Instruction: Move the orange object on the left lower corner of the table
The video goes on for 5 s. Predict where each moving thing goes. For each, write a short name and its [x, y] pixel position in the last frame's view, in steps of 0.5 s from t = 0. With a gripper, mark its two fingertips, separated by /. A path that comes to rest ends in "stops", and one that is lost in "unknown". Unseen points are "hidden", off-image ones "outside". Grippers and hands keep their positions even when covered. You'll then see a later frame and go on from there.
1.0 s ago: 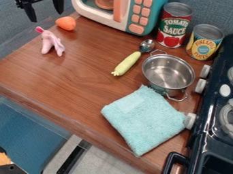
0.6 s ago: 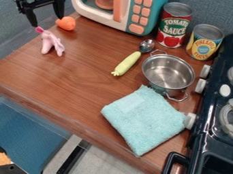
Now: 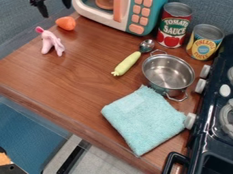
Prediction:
orange toy carrot: [66, 23] [66, 23] [67, 23] [69, 20] [63, 12] [45, 4] [6, 22] [2, 47] [8, 53] [13, 60] [17, 64]
black robot gripper: [47, 17]/[69, 8] [54, 24]/[75, 16] [60, 32]/[79, 24] [62, 28]/[78, 22] [56, 19]/[73, 13] [37, 10]/[56, 4] [0, 32]/[19, 23] [0, 54]/[15, 46] [2, 54]/[23, 45] [3, 54]/[30, 44] [4, 54]/[35, 44]

